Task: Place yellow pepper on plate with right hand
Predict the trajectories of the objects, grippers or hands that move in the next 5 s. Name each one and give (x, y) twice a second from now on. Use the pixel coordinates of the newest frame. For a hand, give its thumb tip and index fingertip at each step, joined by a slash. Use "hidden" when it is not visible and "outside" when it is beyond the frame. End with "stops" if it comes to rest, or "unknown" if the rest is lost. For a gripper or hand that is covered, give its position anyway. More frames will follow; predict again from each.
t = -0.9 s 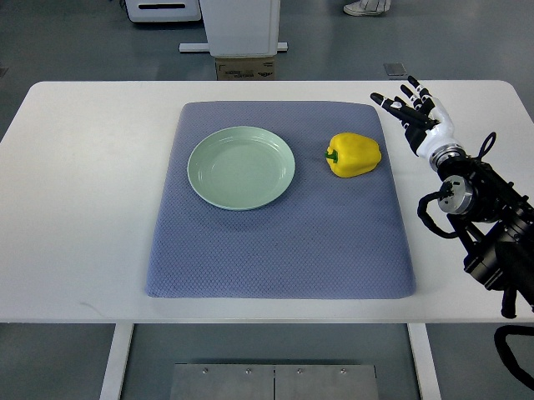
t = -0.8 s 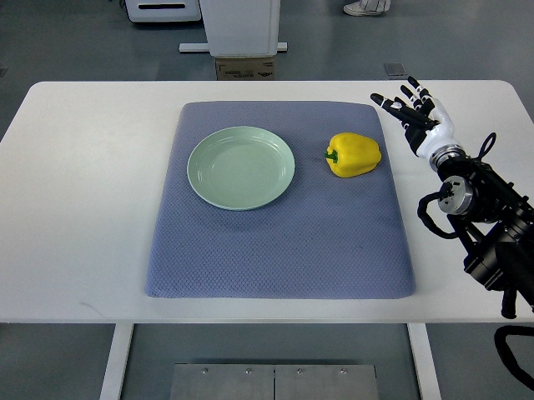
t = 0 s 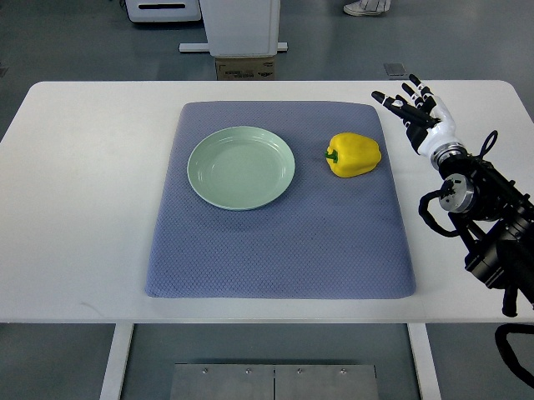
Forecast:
right robot hand: (374, 94)/(411, 76) (387, 97)/(424, 80) (387, 97)/(424, 80) (385, 99)/(422, 81) (382, 102)/(417, 78) (371, 104)/(401, 58) (354, 122)/(369, 56) (337, 154)/(330, 83) (329, 171)/(313, 101) (333, 175)/(315, 108) (341, 176)/(321, 121)

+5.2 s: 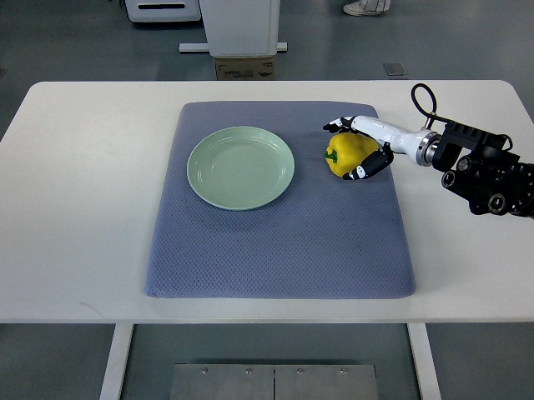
yellow bell pepper: (353, 154) (354, 154) (342, 127) (305, 118) (263, 113) (231, 141) (241, 166) (244, 175) (244, 178) stops
right robot hand: (344, 177)/(324, 127) (345, 170)/(331, 133) (331, 144)/(320, 105) (295, 136)/(282, 96) (254, 132)/(237, 90) (225, 160)/(203, 120) (235, 184)/(215, 146) (245, 195)/(221, 143) (252, 192)/(226, 122) (245, 160)/(236, 86) (290, 105)/(310, 49)

